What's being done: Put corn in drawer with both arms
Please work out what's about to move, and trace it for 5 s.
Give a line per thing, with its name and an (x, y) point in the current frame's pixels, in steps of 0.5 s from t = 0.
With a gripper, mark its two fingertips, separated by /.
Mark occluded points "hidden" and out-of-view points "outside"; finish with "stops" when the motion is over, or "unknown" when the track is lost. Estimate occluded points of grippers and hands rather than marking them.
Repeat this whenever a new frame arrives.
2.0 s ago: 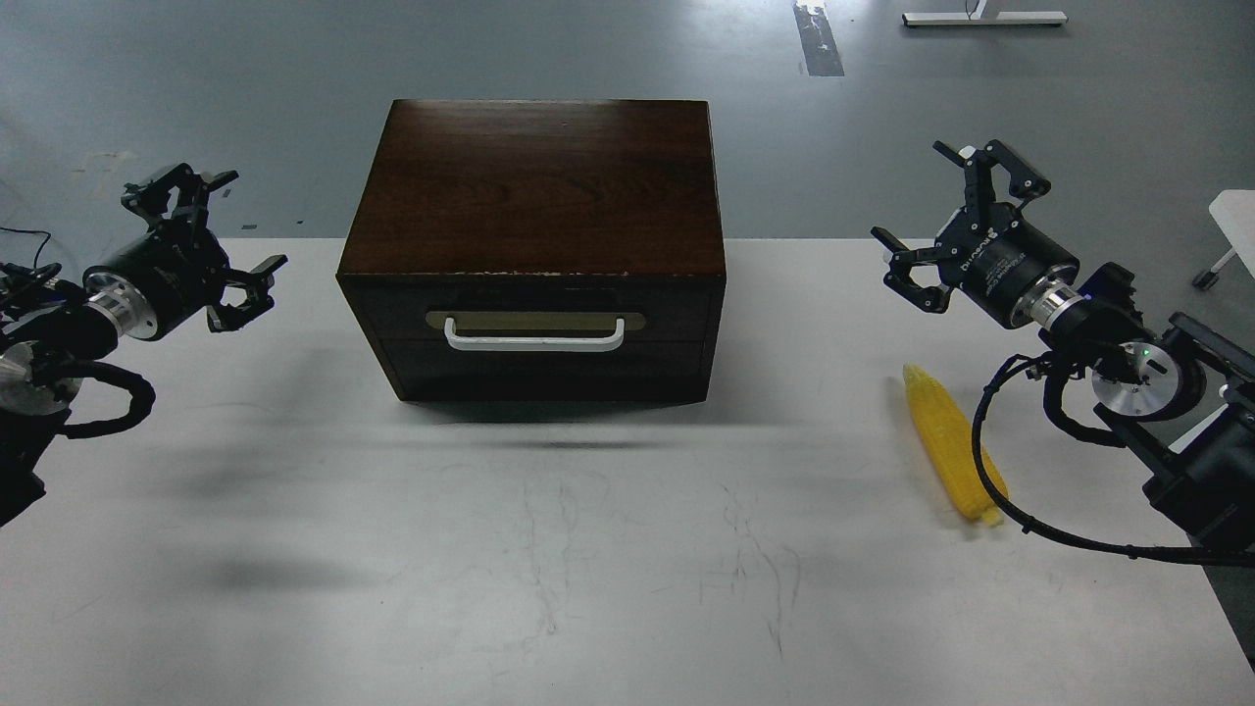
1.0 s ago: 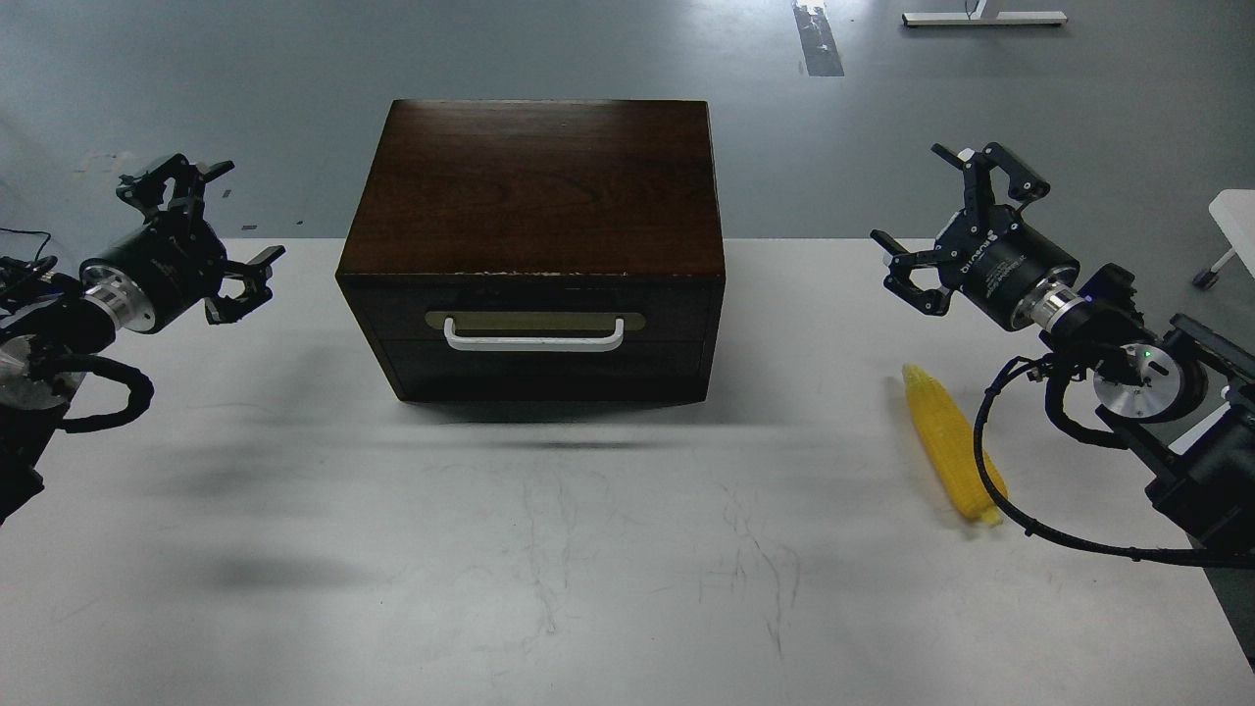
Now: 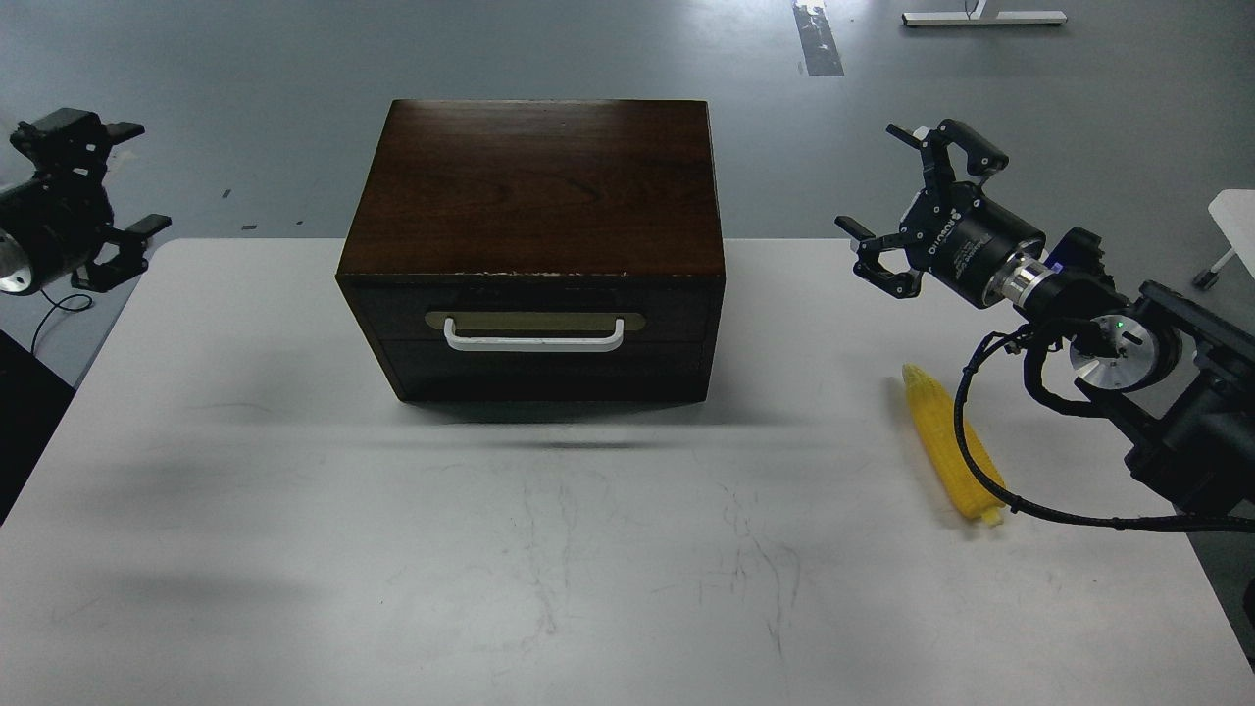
robot's left gripper: (107, 108)/(141, 196) outside (351, 31)/(295, 14) (489, 302)/(449, 210) (508, 336)/(476, 243) (509, 362)/(479, 271) (547, 380)/(520, 291) (535, 367)/(497, 285) (541, 374)/(504, 291) (551, 388)/(515, 306) (552, 387)/(516, 308)
robot's right gripper: (897, 137)/(848, 219) (902, 156)/(853, 235) (905, 182)/(858, 259) (906, 186)/(859, 262) (913, 189)/(865, 264) (919, 194)/(871, 268) (919, 197)/(872, 271) (919, 207)/(872, 280) (922, 209)/(875, 282) (923, 215)/(876, 287) (921, 203)/(873, 275)

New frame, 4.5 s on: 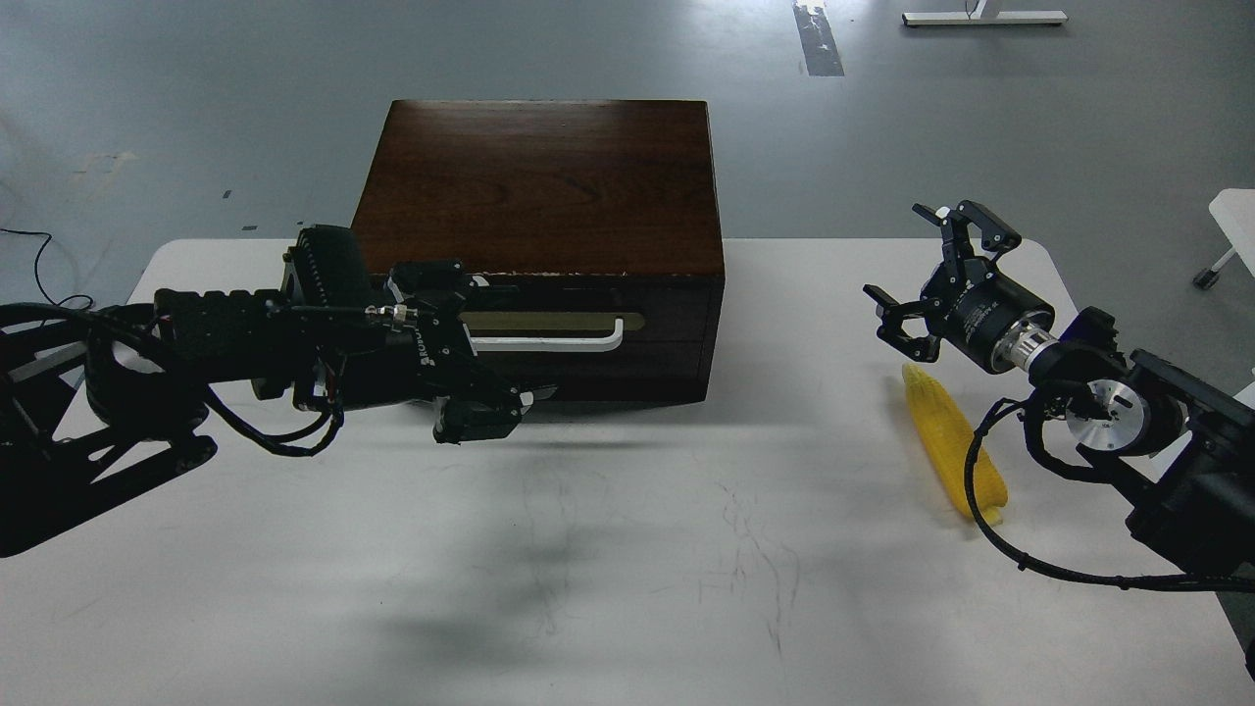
robot's left gripper: (551, 388)/(515, 306) (552, 387)/(516, 308) (563, 393)/(526, 317) (559, 409)/(524, 334) (560, 419)/(528, 341) (570, 415)/(544, 334) (578, 407)/(551, 326) (574, 423)/(550, 342) (585, 434)/(564, 350) (585, 466)/(568, 380) (583, 473)/(568, 386)
robot's right gripper: (923, 214)/(877, 286) (922, 203)/(873, 275) (930, 191)/(879, 263) (931, 192)/(879, 264) (932, 193)/(880, 265) (935, 198)/(884, 269) (940, 202)/(888, 273) stops

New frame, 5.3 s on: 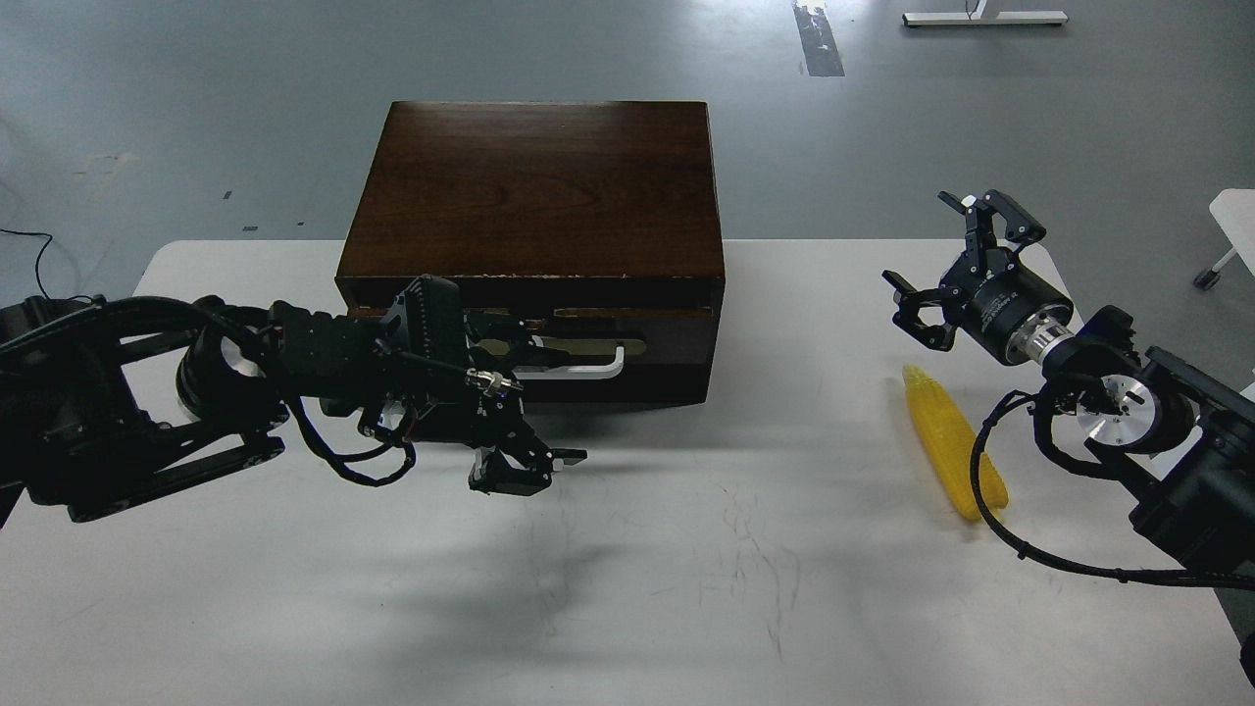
wooden drawer with white handle: (529, 316) (526, 330) (525, 340) (525, 350) (523, 359) (522, 369) stops
robot's left gripper: (582, 481)/(568, 394) (570, 499)/(557, 410) (565, 520)/(554, 429) (572, 529)/(563, 435) (563, 546)/(555, 449) (558, 577)/(552, 477) (556, 581)/(552, 480) (550, 583)/(546, 482) (540, 570)/(535, 470) (555, 519)/(549, 413) (556, 432)/(545, 312)

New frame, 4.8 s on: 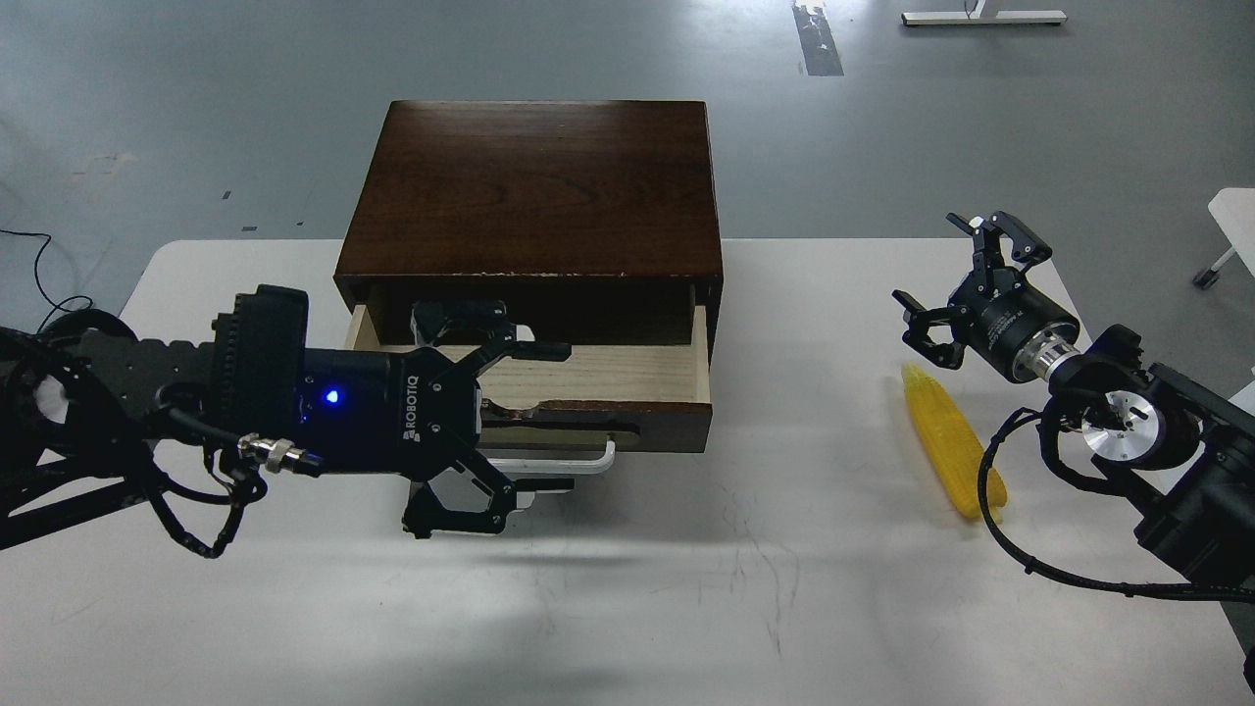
yellow corn cob: (953, 443) (953, 443) (953, 443) (953, 443) (953, 443) (950, 442) (929, 399) (895, 160) (649, 97) (570, 233) (573, 314)
robot's left gripper: (570, 483)/(566, 364) (468, 132)/(418, 89) outside/(170, 82) (155, 114)/(190, 201) (165, 127)/(199, 213) (160, 142)/(193, 226) (163, 150)/(194, 233) (160, 146)/(191, 229) (151, 139)/(183, 223) (137, 142)/(170, 227) (119, 142)/(153, 228)
robot's right gripper: (956, 224)/(905, 293) (971, 203)/(925, 274) (927, 249)/(945, 296) (963, 348)/(1019, 335) (951, 408)/(1008, 395) (929, 447)/(952, 439) (912, 428)/(928, 421) (897, 148)/(914, 133) (621, 146)/(630, 118) (580, 294)/(583, 263) (588, 349)/(591, 311)

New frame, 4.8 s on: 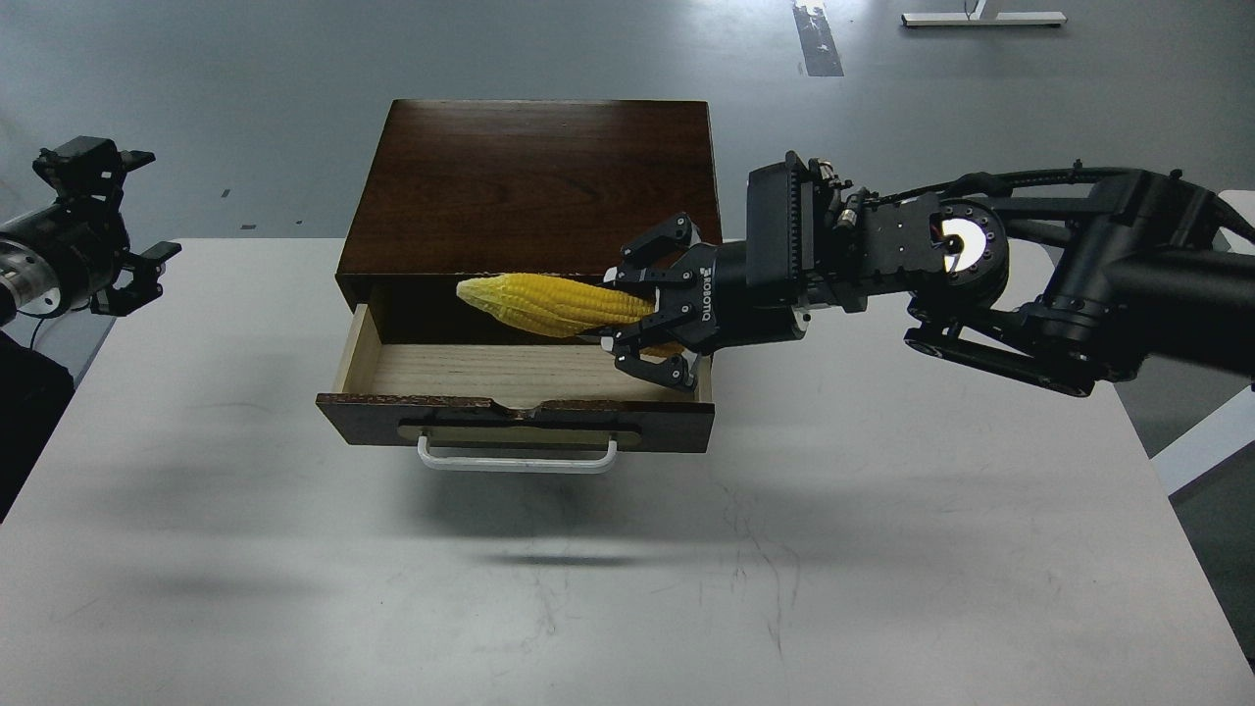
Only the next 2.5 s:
yellow corn cob: (569, 310) (578, 324) (582, 342) (587, 359) stops
robot's left gripper: (125, 143)/(159, 228) (116, 139)/(151, 225) (119, 140)/(154, 225) (120, 134)/(156, 219) (146, 119)/(186, 207) (156, 128)/(195, 214)
robot's right gripper: (587, 335)/(590, 301) (601, 367)/(610, 276) (608, 370)/(619, 277) (555, 111)/(613, 48) outside/(869, 64) (932, 123)/(901, 207)

